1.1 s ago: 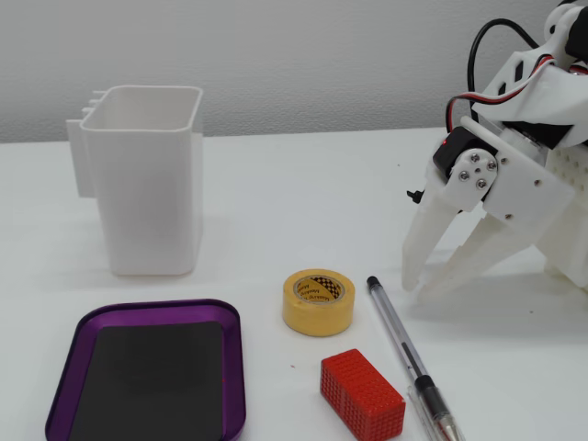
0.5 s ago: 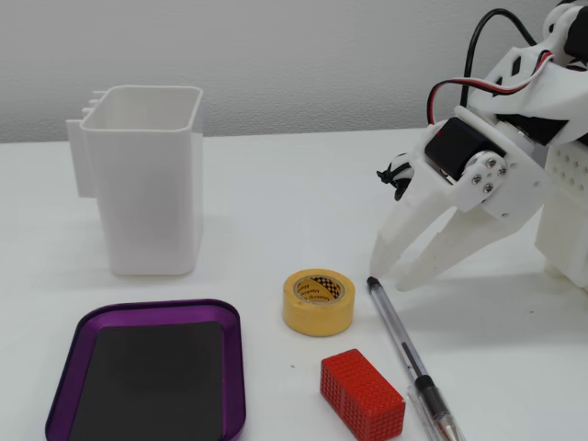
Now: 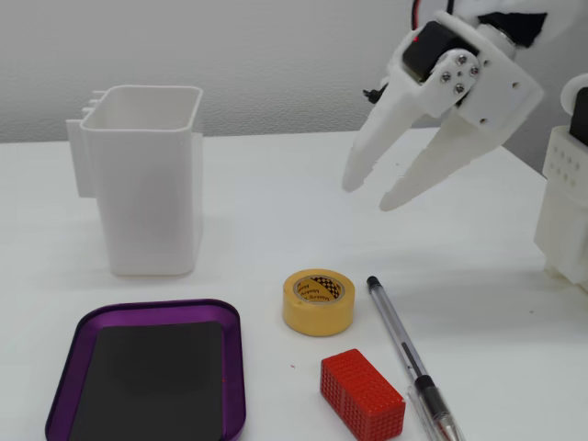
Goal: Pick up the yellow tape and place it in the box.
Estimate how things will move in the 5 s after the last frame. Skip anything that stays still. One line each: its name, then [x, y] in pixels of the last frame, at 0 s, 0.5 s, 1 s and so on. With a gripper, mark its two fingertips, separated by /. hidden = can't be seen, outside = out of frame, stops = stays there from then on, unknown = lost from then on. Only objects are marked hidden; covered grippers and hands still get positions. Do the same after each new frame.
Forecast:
yellow tape roll: [318, 302] [318, 302] [318, 302] [318, 302] [317, 293] [316, 278] [262, 285] [222, 339] [189, 381] stops
white robot gripper: [347, 189]/[384, 208] [353, 271]/[392, 267] [340, 275]/[380, 272] [333, 286]/[371, 284] [334, 287]/[364, 287] [334, 277]/[354, 279] [277, 271]/[306, 276] [229, 309]/[267, 312] [204, 327]/[249, 330] [273, 262]/[311, 278] [342, 198]/[373, 225]

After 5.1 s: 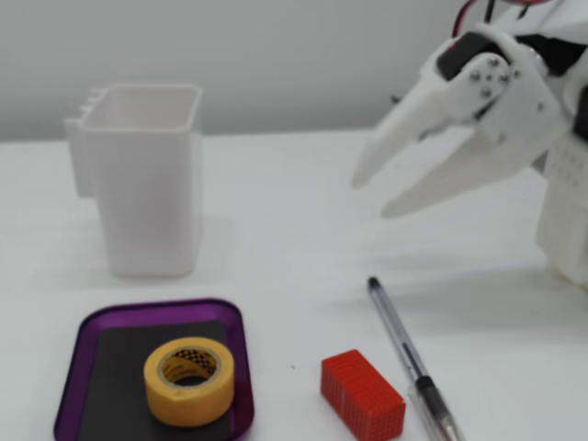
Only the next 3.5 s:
white robot gripper: [356, 185]/[385, 215] [380, 268]/[404, 286] [399, 282]/[410, 294] stops

